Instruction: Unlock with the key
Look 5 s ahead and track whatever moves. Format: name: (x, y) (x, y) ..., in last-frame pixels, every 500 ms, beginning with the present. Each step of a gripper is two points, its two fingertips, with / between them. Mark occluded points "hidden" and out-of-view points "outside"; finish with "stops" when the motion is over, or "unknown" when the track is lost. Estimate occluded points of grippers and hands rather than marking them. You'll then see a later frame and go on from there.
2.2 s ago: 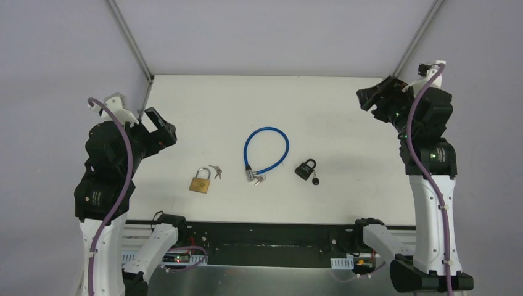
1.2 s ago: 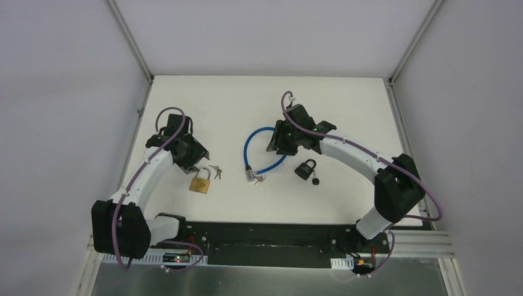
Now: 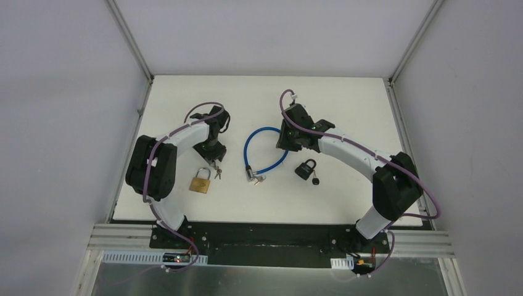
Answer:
silver keys on a ring: (217, 171) (218, 171) (227, 158) (239, 140) (249, 131) (249, 134) (250, 135) (253, 136) (253, 138) (252, 135) (252, 132)
left gripper: (212, 166)/(221, 161) (216, 169)/(219, 167) (225, 156)/(226, 155) (237, 138)/(238, 135) (249, 127)/(250, 124) stops
right gripper: (276, 146)/(286, 150) (278, 146)/(287, 150) (265, 139)/(276, 145) (250, 129)/(262, 136) (250, 123)/(262, 129) (254, 128)/(265, 134) (252, 134)/(260, 139) (245, 135)/(250, 138) (247, 136)/(252, 138) stops

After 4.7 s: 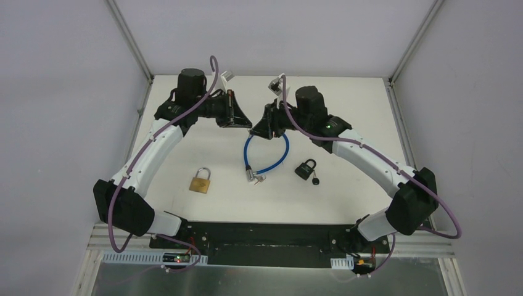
silver keys on a ring: (252, 132) (252, 131) (251, 129) (253, 112) (253, 107) (251, 112) (250, 123) (250, 130) (252, 128) (250, 117) (245, 112)
left gripper: (252, 128)/(253, 125) (252, 127)/(253, 124) (249, 125)/(254, 121) (236, 125)/(249, 117) (243, 122)/(249, 117) (246, 124)/(248, 122) (246, 133)/(247, 131) (242, 139)/(245, 136) (229, 137)/(238, 128) (227, 134)/(238, 123) (238, 123)/(243, 115)
right gripper: (249, 132)/(253, 134) (248, 132)/(250, 135) (248, 130)/(249, 132) (252, 111)/(252, 113) (251, 106)/(252, 108) (250, 111)/(250, 114) (250, 122)/(251, 124) (251, 129)/(251, 132) (253, 127)/(254, 129) (251, 116)/(252, 119) (245, 111)/(246, 114)

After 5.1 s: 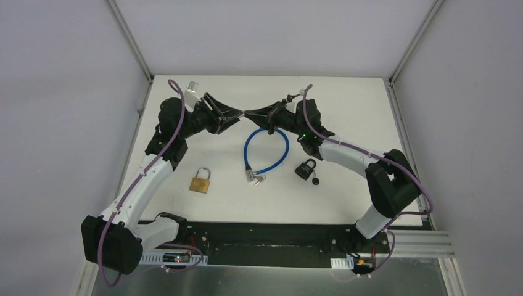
silver keys on a ring: (244, 112) (243, 110) (235, 139) (226, 157) (235, 150) (238, 155) (240, 157) (240, 158) (239, 157) (247, 153) (253, 152)
left gripper: (239, 120)/(244, 113) (243, 115)/(244, 113) (233, 140)/(234, 137) (226, 157)/(227, 155) (232, 149)/(233, 147) (234, 153)/(234, 150) (234, 155)/(235, 152) (233, 153)/(235, 151) (232, 148)/(236, 146) (205, 152)/(223, 149) (190, 168)/(216, 165)
right gripper: (244, 111)/(245, 114) (244, 110)/(245, 114) (262, 113)/(265, 126) (256, 125)/(264, 133) (240, 139)/(242, 142) (237, 149)/(238, 152) (237, 151)/(239, 154) (238, 152)/(240, 155) (238, 152)/(240, 155) (246, 149)/(248, 151) (253, 148)/(253, 151)

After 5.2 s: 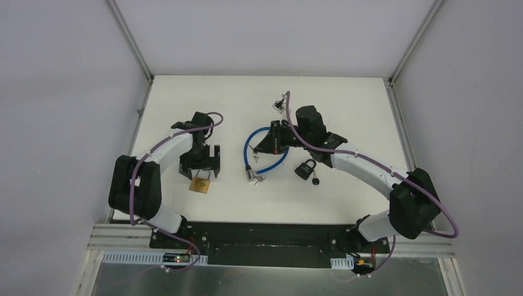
brass padlock: (200, 181) (202, 182) (202, 182) (202, 182) (203, 182) (203, 182) (203, 180) (207, 174) (216, 161) (226, 150) (228, 149)
silver keys on a ring: (254, 153) (258, 153) (258, 154) (258, 154) (258, 154) (258, 154) (258, 154) (260, 153) (254, 153) (246, 156) (244, 159)
left gripper: (190, 179)/(217, 177) (190, 183)/(215, 182) (192, 185)/(215, 182) (194, 187)/(216, 182) (194, 188)/(217, 179) (190, 191)/(213, 179) (194, 186)/(215, 176) (198, 179)/(217, 169) (208, 167)/(224, 155) (221, 159)/(233, 144) (225, 159)/(236, 141)
right gripper: (254, 149)/(255, 151) (257, 150)/(258, 152) (258, 150)/(259, 153) (258, 150)/(259, 153) (258, 151)/(259, 153) (258, 151)/(259, 154) (258, 152)/(258, 154) (259, 151)/(260, 153) (253, 150)/(254, 153) (245, 153)/(246, 155) (244, 156)/(244, 159)

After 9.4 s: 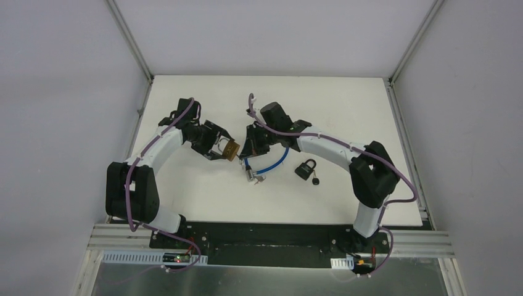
brass padlock: (227, 148) (226, 144) (225, 139) (226, 126) (229, 117) (229, 121) (231, 121) (233, 115) (232, 106) (231, 101) (234, 113)
silver keys on a ring: (239, 159) (237, 153) (235, 147) (236, 136) (238, 131) (237, 133) (241, 133) (245, 128) (246, 121) (247, 118) (248, 127)
left gripper: (224, 159)/(235, 140) (223, 154)/(233, 135) (222, 149)/(231, 130) (224, 133)/(232, 115) (226, 125)/(234, 106) (226, 129)/(234, 109) (225, 128)/(233, 108) (223, 120)/(231, 101) (222, 110)/(229, 97) (221, 104)/(228, 96) (222, 118)/(227, 113)
right gripper: (239, 155)/(239, 158) (237, 149)/(238, 152) (235, 143)/(236, 146) (237, 131)/(240, 134) (240, 127)/(250, 131) (231, 122)/(242, 129) (233, 121)/(240, 127) (237, 116)/(242, 121) (238, 107)/(243, 112) (238, 102)/(244, 108) (238, 114)/(244, 119)

